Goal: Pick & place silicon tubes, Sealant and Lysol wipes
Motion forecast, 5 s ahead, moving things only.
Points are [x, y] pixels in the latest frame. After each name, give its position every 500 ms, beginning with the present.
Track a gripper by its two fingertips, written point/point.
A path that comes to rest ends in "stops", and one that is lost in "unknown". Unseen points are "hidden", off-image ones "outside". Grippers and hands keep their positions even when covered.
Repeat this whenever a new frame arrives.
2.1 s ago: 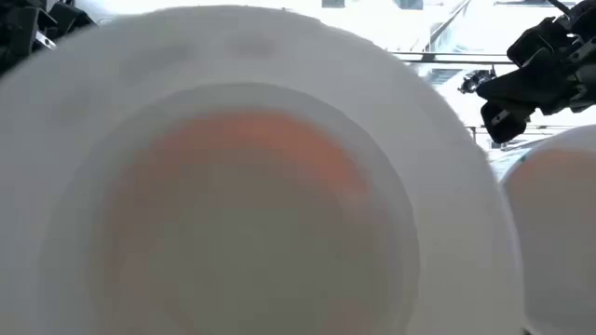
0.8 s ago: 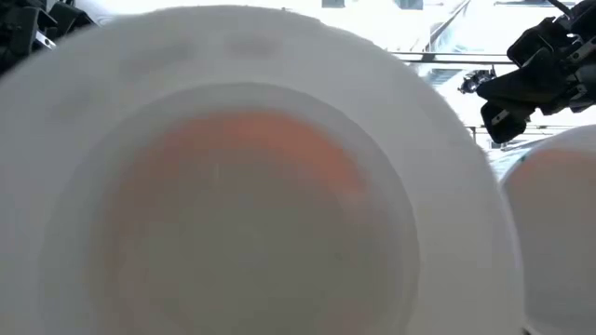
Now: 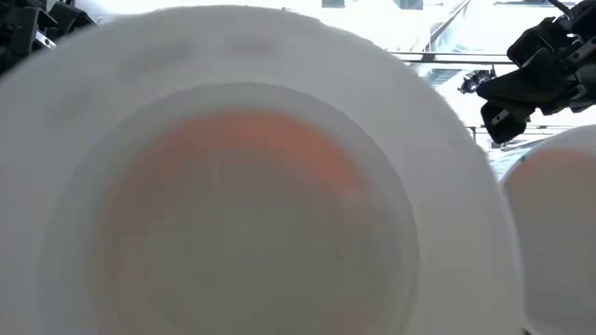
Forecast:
robot's left gripper: [149, 68]/[149, 68] [149, 68]/[149, 68] [149, 68]/[149, 68] [152, 69]/[152, 69] [159, 72]/[159, 72] [144, 122]/[144, 122] [132, 122]/[132, 122] [122, 135]/[122, 135] [169, 99]/[169, 99] [156, 107]/[184, 103] [122, 128]/[173, 127]

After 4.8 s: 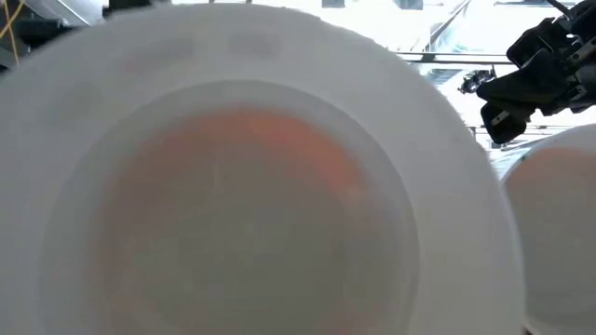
white plastic caulk tube: [238, 244] [238, 244] [238, 244] [238, 244] [251, 244] [300, 246] [293, 245] [270, 244] [247, 243] [226, 242] [222, 242]
robot's left gripper: [122, 114]/[170, 112] [117, 134]/[172, 134] [74, 126]/[136, 133] [77, 145]/[163, 151] [84, 177]/[174, 176] [47, 217]/[147, 216] [65, 222]/[118, 222] [76, 223]/[123, 222] [120, 192]/[159, 186] [176, 115]/[201, 106] [185, 59]/[205, 54]

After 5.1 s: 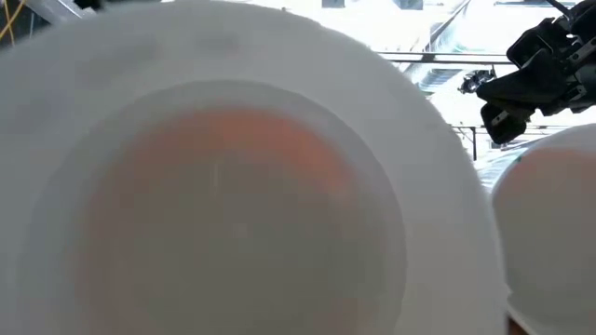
robot's left gripper: [184, 57]/[204, 53] [183, 48]/[199, 52] [214, 66]/[219, 75] [243, 80]/[243, 87] [248, 123]/[246, 126] [253, 150]/[250, 154] [254, 163]/[251, 167] [256, 161]/[253, 167] [252, 149]/[252, 155] [247, 112]/[248, 112] [239, 95]/[239, 95]

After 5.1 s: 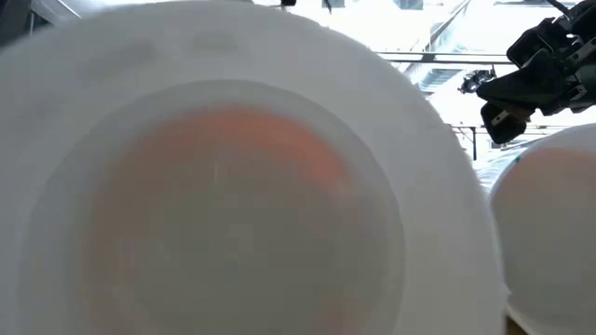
white plastic caulk tube: [222, 242] [222, 242] [222, 242] [222, 242] [222, 242] [222, 242] [220, 242] [213, 239] [206, 237] [171, 236] [146, 236]
robot's left gripper: [241, 90]/[241, 90] [235, 63]/[235, 63] [229, 83]/[229, 83] [217, 117]/[223, 117] [179, 111]/[237, 106] [163, 110]/[224, 108] [168, 123]/[226, 125] [151, 187]/[214, 189] [141, 224]/[198, 225] [144, 227]/[190, 229] [148, 226]/[191, 229]

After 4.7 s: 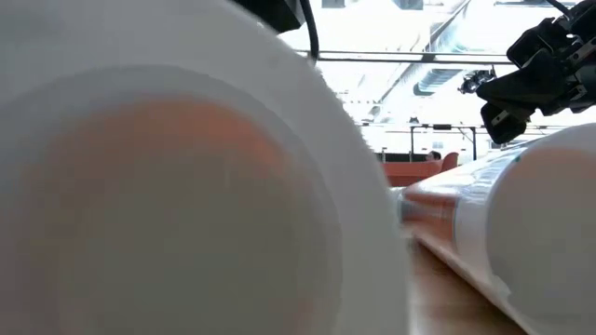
robot's left gripper: [144, 227]/[189, 229] [156, 215]/[198, 216] [181, 167]/[214, 167] [208, 113]/[234, 107] [221, 133]/[242, 118] [238, 122]/[249, 110] [255, 87]/[265, 79] [253, 86]/[261, 82] [254, 64]/[260, 61] [250, 69]/[256, 68] [251, 94]/[253, 97]
robot's right gripper: [478, 91]/[477, 92] [478, 91]/[477, 92] [478, 91]/[477, 93] [478, 91]/[477, 92] [477, 91]/[476, 93] [477, 98]/[476, 99] [474, 103]/[473, 104] stops

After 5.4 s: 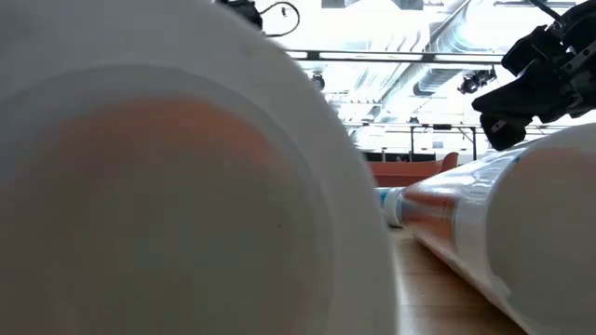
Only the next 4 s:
robot's left gripper: [254, 104]/[252, 105] [245, 136]/[242, 139] [247, 154]/[244, 157] [250, 161]/[246, 163] [253, 163]/[249, 166] [253, 161]/[250, 165] [253, 151]/[253, 151] [285, 134]/[285, 134] [320, 130]/[320, 130]

